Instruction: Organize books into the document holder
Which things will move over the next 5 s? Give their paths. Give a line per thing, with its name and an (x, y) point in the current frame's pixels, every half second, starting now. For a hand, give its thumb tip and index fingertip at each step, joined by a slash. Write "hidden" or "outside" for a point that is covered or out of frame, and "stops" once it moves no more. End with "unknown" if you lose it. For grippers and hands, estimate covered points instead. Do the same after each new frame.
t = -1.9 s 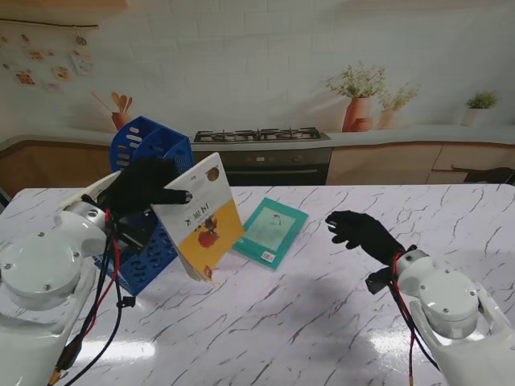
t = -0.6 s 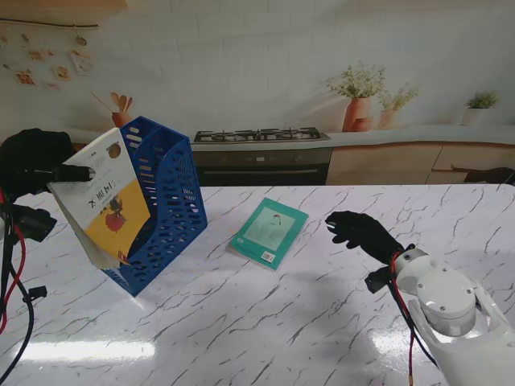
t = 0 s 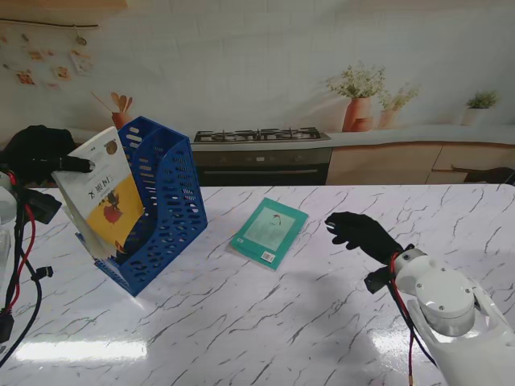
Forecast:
white and yellow book: (101, 193) (117, 186) (125, 191) (132, 202) (136, 213) (138, 222) (140, 229) (141, 233) (136, 234) (132, 232) (130, 231)
left hand: (93, 166)/(83, 150) (110, 161)/(103, 145) (120, 167)/(112, 152) (127, 179)/(121, 163) (131, 192)/(125, 174) (132, 203)/(127, 187) (136, 211)/(129, 195) (138, 211)/(134, 193) (142, 197)/(141, 182) (153, 182)/(152, 164) (181, 189)/(182, 171)

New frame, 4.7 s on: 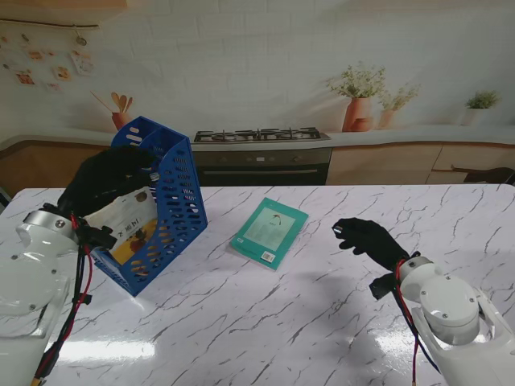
teal book: (269, 233) (269, 233) (269, 233) (269, 233) (269, 233) (269, 233) (271, 240) (284, 258) (292, 272) (292, 272) (294, 281)
left hand: (157, 176)/(155, 158) (197, 197)/(199, 180) (224, 219)/(228, 203) (230, 240)/(234, 228) (233, 255)/(237, 245) (233, 263)/(237, 254) (231, 264)/(235, 256) (233, 264)/(237, 257) (236, 263)/(239, 257) stops
right hand: (335, 232)/(332, 228) (334, 231)/(332, 227) (324, 231)/(323, 225) (302, 230)/(303, 223) (282, 235)/(283, 228) (264, 248)/(262, 242) (272, 262)/(267, 264) (294, 287)/(289, 291) (311, 299)/(306, 301) (299, 286)/(295, 283) (286, 294)/(280, 293)

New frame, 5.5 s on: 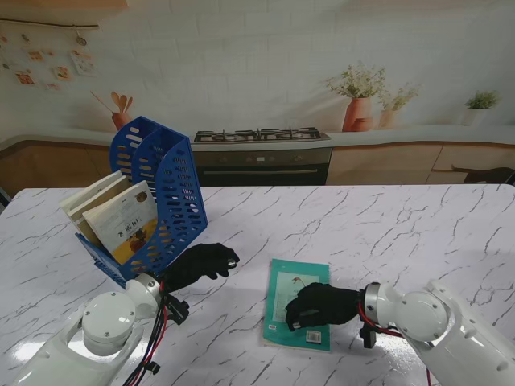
teal book: (298, 304) (308, 310) (307, 310) (302, 310) (302, 310) (302, 310) (302, 310) (301, 310) (297, 309) (287, 305) (298, 310)
left hand: (235, 265)/(239, 259) (242, 265)/(246, 261) (247, 266)/(251, 261) (246, 266)/(249, 260) (249, 266)/(250, 263) (259, 269)/(255, 276) (266, 269)/(259, 279) (270, 270)/(265, 281) (270, 269)/(266, 280) (274, 272)/(266, 274) (272, 281)/(271, 267)
right hand: (295, 324)/(290, 327) (319, 305)/(316, 301) (330, 285)/(333, 280) (319, 277)/(321, 273) (320, 274)/(330, 271) (313, 274)/(328, 284) (311, 274)/(327, 284) (309, 270)/(326, 281) (309, 260)/(322, 273) (300, 263)/(309, 272) (299, 274)/(309, 267)

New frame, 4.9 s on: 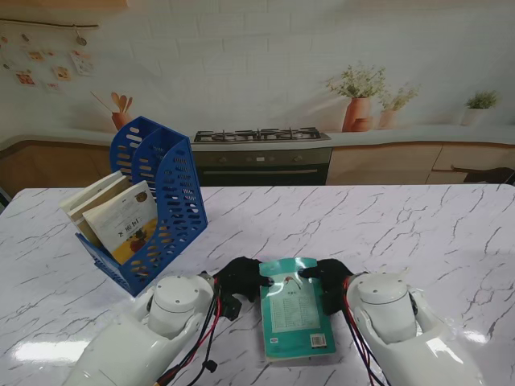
teal book: (296, 309) (307, 314) (314, 303) (312, 289) (312, 288) (309, 286) (306, 284) (296, 283) (276, 271) (221, 240) (165, 224)
left hand: (272, 282)/(270, 269) (271, 275)/(273, 261) (269, 260)/(272, 242) (282, 251)/(291, 234) (288, 258)/(286, 236) (289, 258)/(284, 234) (288, 257)/(281, 230) (284, 259)/(278, 232) (266, 248)/(260, 221) (216, 221)/(207, 195) (162, 204)/(150, 176)
right hand: (299, 273)/(310, 268) (297, 276)/(306, 261) (301, 263)/(309, 243) (299, 250)/(308, 229) (296, 248)/(305, 226) (293, 245)/(303, 224) (293, 240)/(301, 222) (305, 226)/(301, 219) (332, 215)/(329, 211) (334, 220)/(331, 216) (336, 220)/(332, 216)

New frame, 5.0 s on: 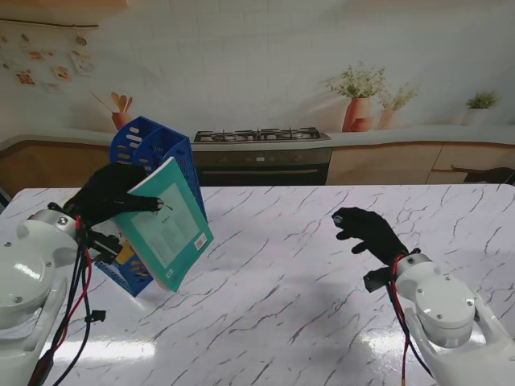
teal book: (165, 224) (126, 220) (102, 203) (113, 188) (123, 198) (131, 213) (140, 228) (143, 235) (141, 233) (139, 232) (136, 231)
left hand: (162, 204)/(150, 176) (123, 198)/(109, 171) (101, 180)/(85, 157) (112, 167)/(99, 145) (123, 178)/(114, 156) (133, 192)/(125, 171) (142, 206)/(135, 186) (146, 206)/(142, 193) (144, 186)/(138, 170) (179, 174)/(175, 155) (225, 175)/(222, 154)

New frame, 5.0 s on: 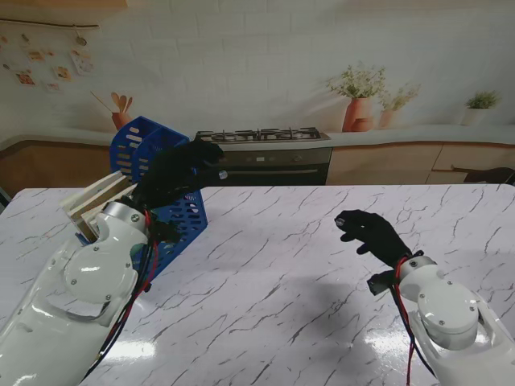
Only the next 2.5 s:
left hand: (225, 175)/(222, 154) (239, 205)/(240, 190) (236, 228)/(237, 215) (231, 245)/(232, 232) (228, 250)/(229, 239) (227, 254)/(229, 242)
right hand: (338, 223)/(336, 219) (338, 229)/(337, 225) (331, 237)/(332, 232) (321, 245)/(324, 239) (315, 247)/(317, 241) (311, 246)/(313, 239)

